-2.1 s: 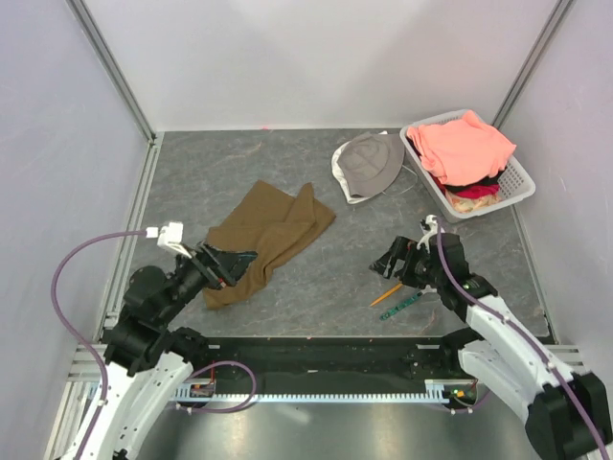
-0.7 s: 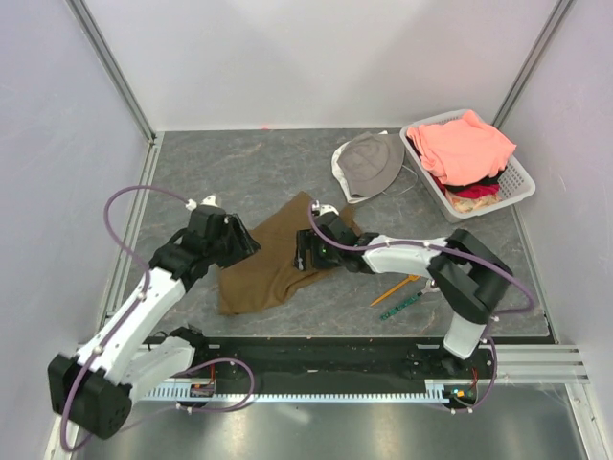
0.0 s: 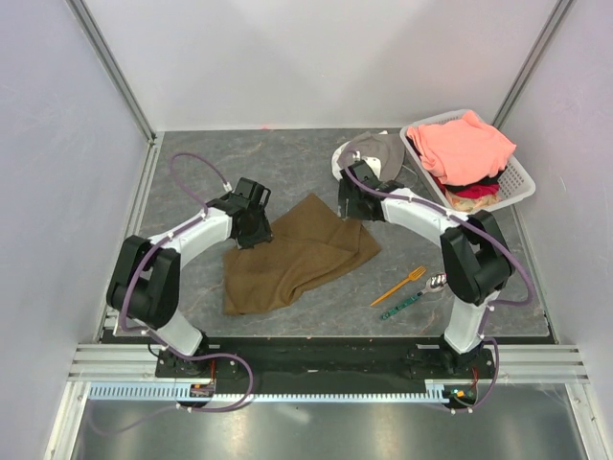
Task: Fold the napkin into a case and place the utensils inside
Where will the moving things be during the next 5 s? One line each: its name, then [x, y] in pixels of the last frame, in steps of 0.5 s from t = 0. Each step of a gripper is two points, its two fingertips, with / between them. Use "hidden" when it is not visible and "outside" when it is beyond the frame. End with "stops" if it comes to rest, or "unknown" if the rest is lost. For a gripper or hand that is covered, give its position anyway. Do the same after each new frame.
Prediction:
brown cloth napkin: [293, 258] [293, 258] [293, 258] [293, 258] [292, 258] [291, 259] [287, 256] [261, 227] [255, 227] [290, 265] [266, 231]
robot's left gripper: [254, 245]/[269, 240] [257, 234]/[273, 229] [252, 223]/[262, 222] [251, 228]/[261, 227] [254, 230]/[259, 229] [254, 234]/[254, 234] [249, 220]/[249, 220] [177, 175]/[177, 175] [77, 204]/[77, 204] [193, 182]/[193, 182] [164, 174]/[164, 174]
robot's right gripper: [346, 212]/[369, 214] [352, 213]/[371, 214] [353, 210]/[371, 211] [351, 212]/[369, 213] [350, 212]/[369, 214] [350, 210]/[366, 212] [353, 213]/[353, 213] [370, 158]/[370, 158] [426, 148]/[426, 148] [325, 148]/[325, 148] [282, 139]/[293, 142]

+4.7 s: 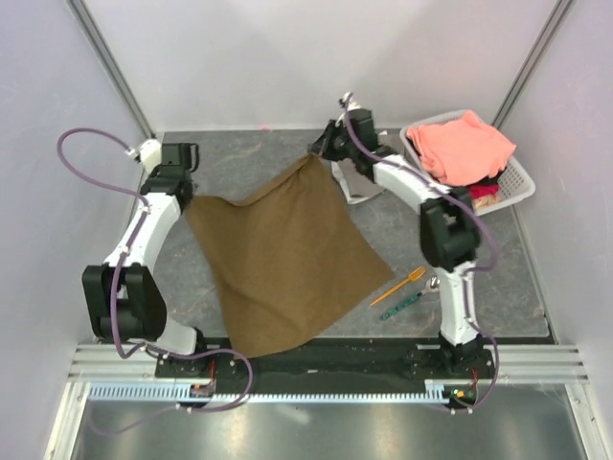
brown cloth napkin: [283, 255] [258, 221] [253, 214] [259, 223] [273, 236] [282, 241] [282, 241] [281, 241] [279, 239] stops
robot's left gripper: [177, 193]/[177, 193] [159, 173]/[171, 163] [212, 202]/[224, 192] [253, 262]/[265, 254] [249, 286]/[260, 277] [261, 249]/[268, 244] [263, 263]/[269, 257] [264, 274]/[272, 267] [263, 276]/[272, 268] [263, 260]/[272, 252] [255, 228]/[264, 219]
robot's right gripper: [310, 149]/[310, 149] [274, 136]/[294, 139] [300, 171]/[323, 173] [311, 223]/[332, 222] [336, 259]/[358, 256] [307, 188]/[325, 186] [306, 184]/[316, 182] [310, 178]/[319, 178] [292, 154]/[305, 156] [299, 149]/[318, 152] [332, 207]/[355, 206]

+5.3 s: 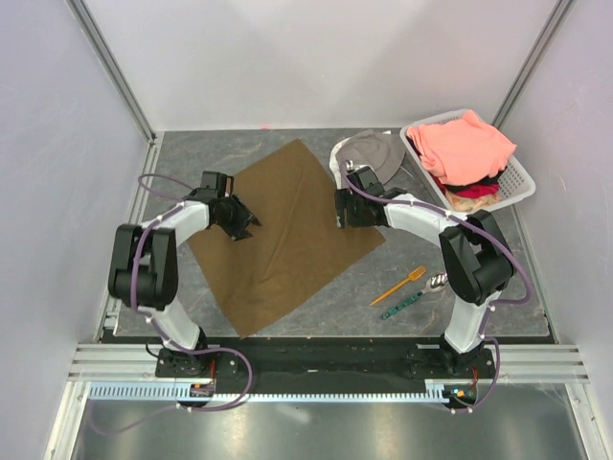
brown cloth napkin: [280, 236] [272, 224] [266, 217] stops
robot's left gripper: [252, 234]/[260, 225] [246, 221]/[255, 213] [234, 209]/[245, 201] [205, 266]/[220, 247] [200, 300]/[218, 272] [204, 308]/[216, 280] [198, 311]/[210, 280] [197, 312]/[206, 290] [196, 308]/[201, 293] [194, 305]/[198, 290] [197, 297]/[198, 292]
robot's right gripper: [340, 224]/[363, 222] [333, 242]/[356, 239] [325, 250]/[349, 247] [361, 230]/[381, 233] [368, 248]/[380, 251] [363, 255]/[375, 259] [367, 255]/[367, 255] stops

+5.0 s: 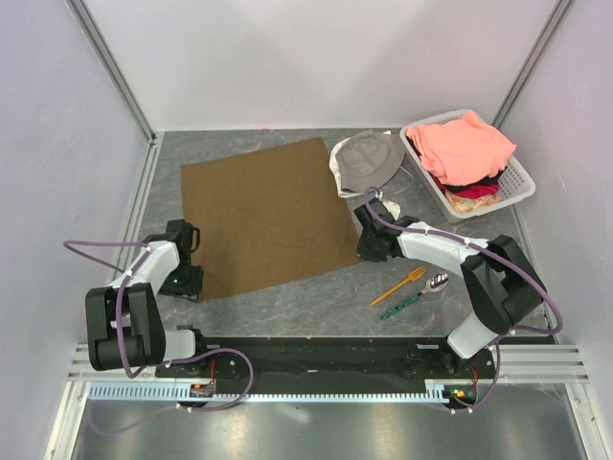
brown cloth napkin: [266, 217] [266, 217] [257, 212] [258, 232] [259, 247] [255, 244] [255, 245] [258, 234] [258, 228] [261, 244] [262, 251]
robot's left gripper: [196, 301]/[198, 292] [194, 289]/[194, 289] [153, 226]/[153, 226] [92, 208]/[92, 208] [157, 170]/[157, 170] [174, 181]/[174, 181] [172, 185]/[172, 185] [171, 173]/[171, 173] [171, 172]/[171, 172] [169, 219]/[169, 219] [175, 268]/[175, 268]
robot's right gripper: [362, 256]/[362, 256] [361, 255]/[361, 255] [360, 183]/[360, 183] [423, 144]/[423, 144] [334, 154]/[334, 154] [320, 162]/[320, 162] [324, 174]/[324, 174] [321, 137]/[321, 137] [323, 146]/[323, 146] [339, 190]/[339, 190] [346, 234]/[346, 234]

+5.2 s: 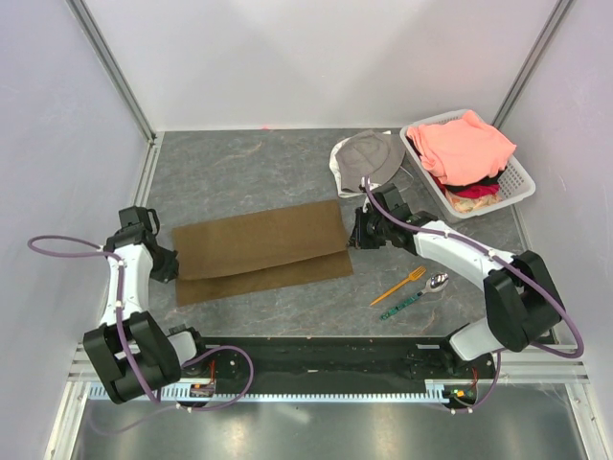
robot's left gripper: [175, 275]/[175, 275] [176, 284]/[176, 284] [175, 284]/[175, 284] [179, 291]/[179, 291] [178, 294]/[178, 294] [180, 298]/[180, 298] [177, 304]/[181, 296] [170, 291]/[174, 281] [185, 273]/[186, 271] [187, 281]/[189, 277] [208, 233]/[216, 224]
robot's right gripper: [349, 244]/[349, 244] [349, 257]/[349, 257] [348, 261]/[348, 261] [349, 268]/[349, 268] [349, 269]/[349, 269] [348, 269]/[348, 269] [346, 270]/[346, 270] [347, 269]/[350, 269] [343, 255]/[355, 254] [340, 259]/[349, 258] [333, 245]/[355, 241]

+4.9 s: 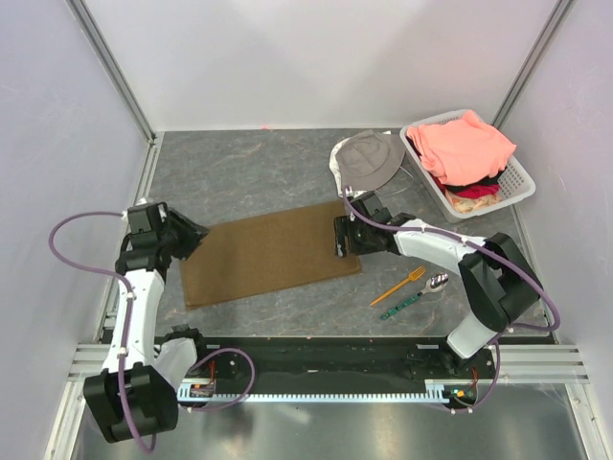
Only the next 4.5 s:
robot's left gripper: [199, 241]/[207, 230] [203, 223]/[207, 218] [204, 222]/[204, 220] [189, 232]/[189, 231] [181, 240]/[181, 240] [180, 240]/[181, 239] [204, 215]/[208, 211] [267, 254]/[277, 251] [284, 265]/[295, 265] [284, 265]/[295, 264]
robot's right gripper: [337, 252]/[358, 249] [308, 217]/[329, 215] [318, 206]/[328, 208] [321, 202]/[329, 203] [323, 203]/[332, 204] [325, 199]/[334, 200] [326, 192]/[349, 191] [342, 230]/[364, 226] [346, 244]/[358, 241] [345, 242]/[353, 240]

